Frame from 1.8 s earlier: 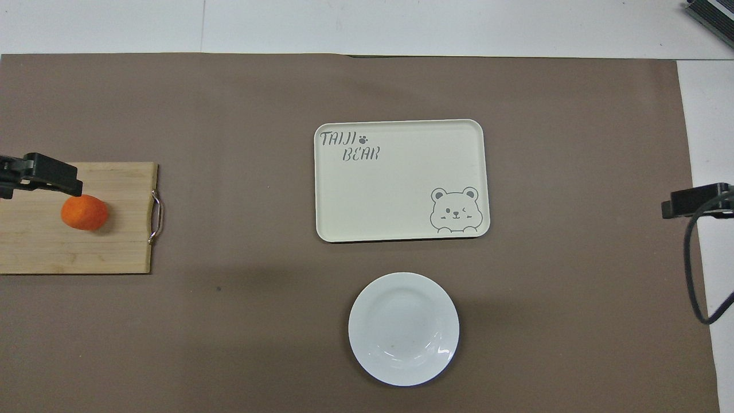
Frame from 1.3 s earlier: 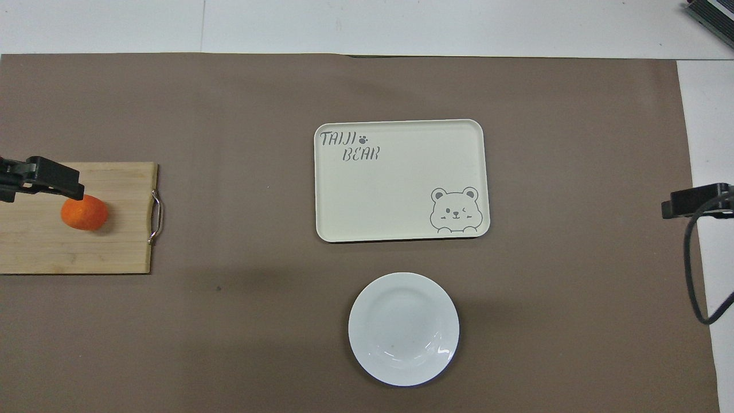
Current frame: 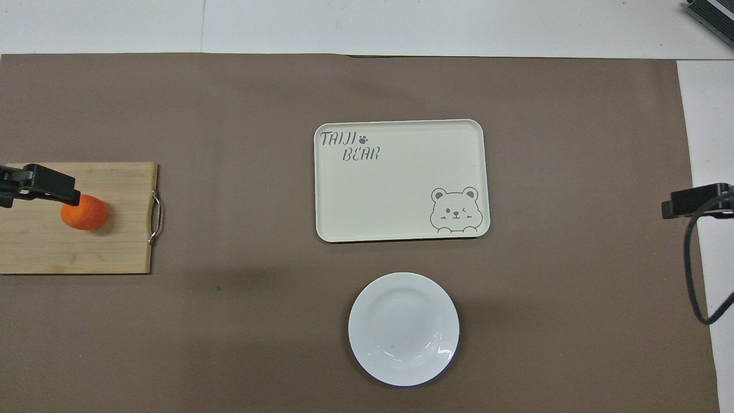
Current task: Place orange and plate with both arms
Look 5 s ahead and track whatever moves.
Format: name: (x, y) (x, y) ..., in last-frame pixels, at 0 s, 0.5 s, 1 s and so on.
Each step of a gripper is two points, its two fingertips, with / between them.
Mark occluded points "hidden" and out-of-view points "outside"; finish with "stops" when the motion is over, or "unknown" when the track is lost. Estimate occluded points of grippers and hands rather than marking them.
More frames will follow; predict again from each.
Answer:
orange: (85, 212) (85, 212) (85, 212) (85, 212) (85, 212) (85, 212) (85, 212) (85, 212) (85, 212) (73, 196) (67, 181)
robot's left gripper: (71, 198)/(8, 200) (49, 195)/outside (73, 188)/(20, 187) (82, 192)/(36, 188) (87, 204)/(44, 200) (99, 208)/(57, 206) (106, 210)/(65, 208) (108, 214)/(67, 212) (106, 215)/(74, 214) (97, 200)/(63, 201) (97, 180)/(57, 185)

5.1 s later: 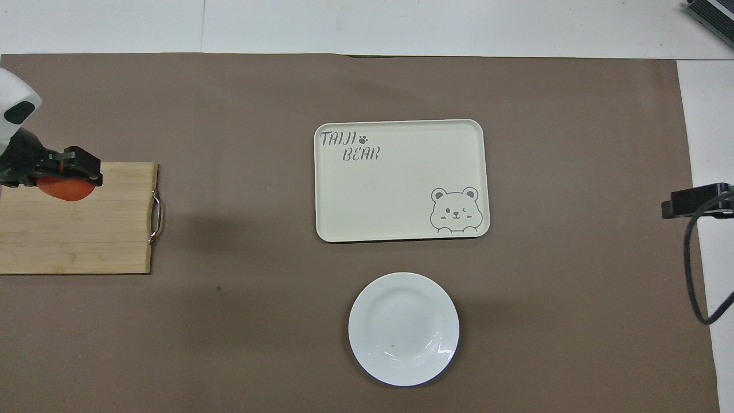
orange: (67, 179) (55, 185) (122, 199) (192, 213) hidden hidden (397, 307) stops
robot's left gripper: (96, 179)/(55, 185) (81, 185)/(34, 190) (141, 198)/(97, 197) (219, 220)/(179, 212) (307, 248)/(269, 244) (371, 277)/(336, 278) (408, 300)/(374, 304) (418, 307)/(380, 314) (408, 282)/(364, 292) (323, 227)/(275, 235) (225, 186)/(172, 195)
robot's right gripper: outside/(668, 210) outside/(668, 210) outside/(668, 210) outside/(668, 210) outside/(668, 210) outside/(668, 210) outside/(668, 210) (729, 214)/(662, 212) (677, 225)/(621, 222) (578, 253)/(540, 252) (518, 287)/(492, 286)

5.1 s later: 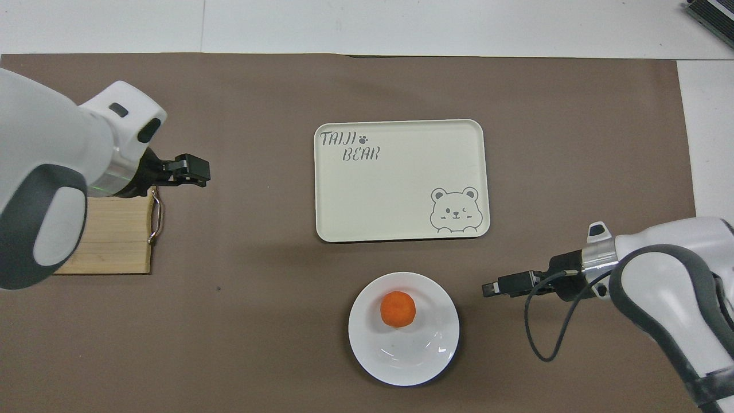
orange: (397, 309) (397, 309) (397, 309) (397, 309) (395, 308) (393, 295) (388, 260) (392, 197) (392, 159) stops
white plate: (404, 329) (404, 329) (404, 329) (404, 329) (403, 327) (401, 313) (395, 280) (399, 219) (398, 179) stops
robot's left gripper: (203, 179)/(149, 189) (101, 171)/(44, 174) (79, 189)/(17, 192) (73, 198)/(9, 201) stops
robot's right gripper: (509, 290)/(485, 289) (476, 310)/(456, 310) (455, 327)/(437, 324) (448, 335)/(432, 331) (436, 335)/(434, 335) (436, 318)/(435, 318) (430, 290)/(429, 290) (433, 233)/(432, 233) (431, 191)/(430, 190) stops

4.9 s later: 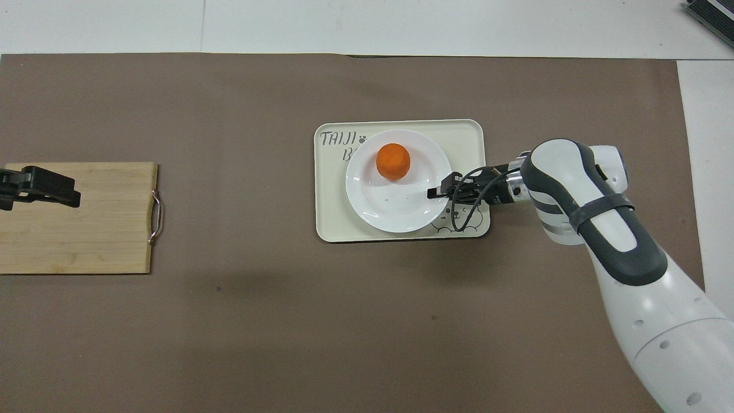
robot's right gripper: (430, 195)/(429, 194) (453, 198)/(435, 191) (525, 176)/(491, 176) (591, 190)/(547, 185) (677, 205)/(623, 197) outside/(678, 202) outside/(686, 222) outside/(676, 219) stops

